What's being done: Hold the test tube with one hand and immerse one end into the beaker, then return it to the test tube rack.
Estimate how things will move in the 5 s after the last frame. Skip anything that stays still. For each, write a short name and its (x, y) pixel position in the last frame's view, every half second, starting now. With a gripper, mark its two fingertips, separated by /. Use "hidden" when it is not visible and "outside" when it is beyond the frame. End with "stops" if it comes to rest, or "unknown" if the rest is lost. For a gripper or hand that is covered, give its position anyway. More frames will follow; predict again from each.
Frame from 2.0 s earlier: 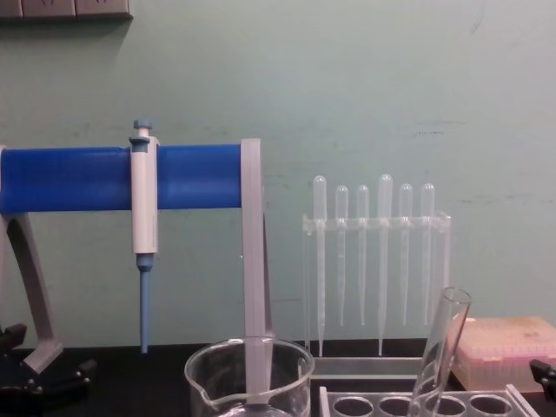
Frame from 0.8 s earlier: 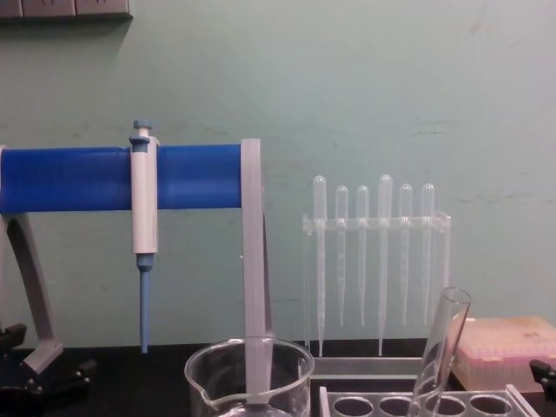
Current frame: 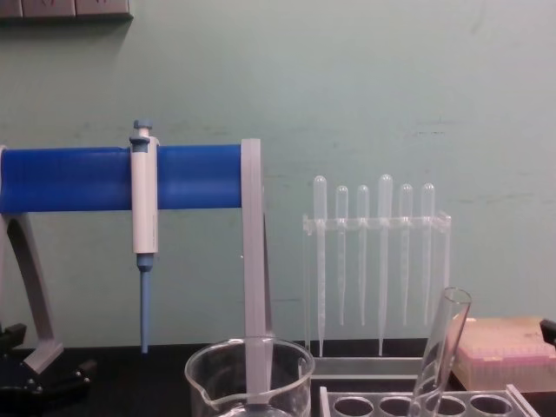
glass test tube: (427, 391) (427, 391) (427, 391) (427, 391) (427, 391) (427, 391) (427, 391) (431, 389) (432, 378) (425, 340) (416, 306)
robot's right gripper: (549, 334)/outside outside (544, 403)/outside (485, 403)/(510, 345) (424, 384)/(456, 333) (395, 373)/(430, 324) (393, 368)/(426, 323) (401, 356)/(419, 332) (409, 349)/(418, 338) (399, 306)/(407, 295) (384, 259)/(392, 250)

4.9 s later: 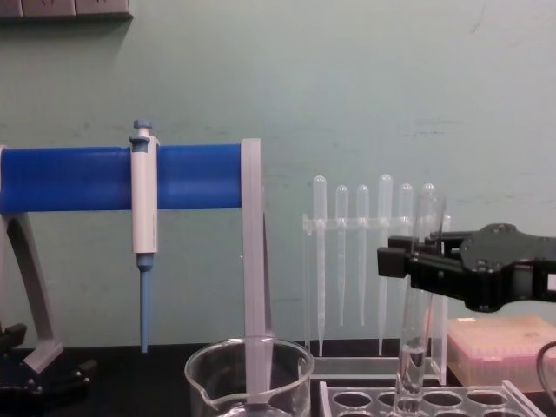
glass test tube: (417, 312) (414, 285) (407, 228) (406, 226) (406, 226) (407, 227) (407, 227) (407, 227) (407, 227) (392, 221) (320, 193)
robot's right gripper: (387, 266)/(395, 256) (382, 237)/(390, 229) (376, 180)/(384, 173) (374, 175)/(382, 168) (375, 175)/(383, 168) (375, 176)/(383, 169) (375, 176)/(383, 169) (375, 176)/(383, 169) (375, 176)/(383, 169) (374, 175)/(382, 168) (299, 131)/(308, 125)

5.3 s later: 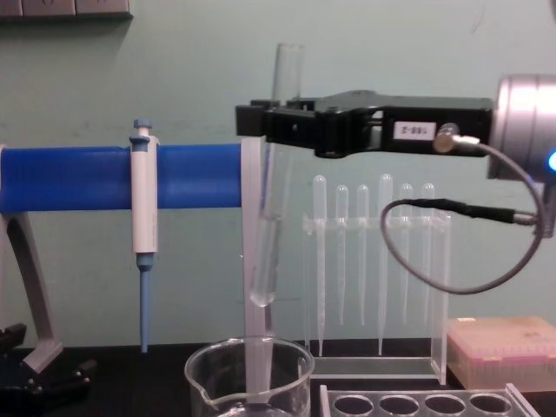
glass test tube: (276, 175) (253, 236) (253, 292) (256, 332) (256, 355) (258, 369) stops
robot's right gripper: (244, 124)/(255, 118) (219, 188)/(230, 180) (222, 245)/(233, 235) (222, 290)/(233, 279) (221, 318)/(233, 306) (224, 334)/(235, 322) stops

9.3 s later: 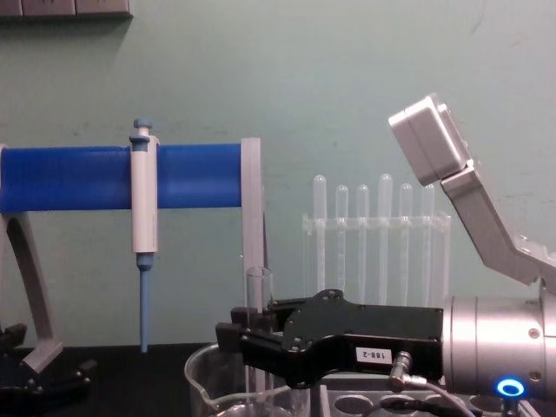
glass test tube: (259, 373) (259, 373) (259, 373) (259, 373) (259, 373) (259, 373) (259, 373) (262, 353) (289, 268) (336, 223) (408, 261)
robot's right gripper: (226, 337)/(237, 324) (226, 337)/(237, 324) (226, 337)/(237, 324) (226, 337)/(237, 324) (226, 337)/(237, 324) (226, 337)/(237, 324) (226, 337)/(237, 324) (227, 326)/(238, 314) (241, 226)/(252, 216) (316, 141)/(325, 134) (394, 205)/(402, 196)

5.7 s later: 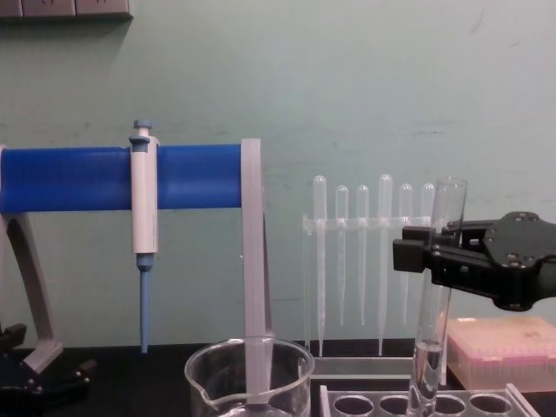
glass test tube: (434, 304) (433, 319) (428, 340) (424, 362) (421, 373) (420, 384) (420, 395) stops
robot's right gripper: (401, 257)/(408, 246) (400, 271)/(407, 260) (395, 294)/(402, 282) (391, 320)/(398, 307) (388, 339)/(395, 326) (382, 342)/(395, 320) (372, 329)/(401, 282) (415, 209)/(462, 176) (493, 257)/outside (540, 319)/outside (529, 332)/outside

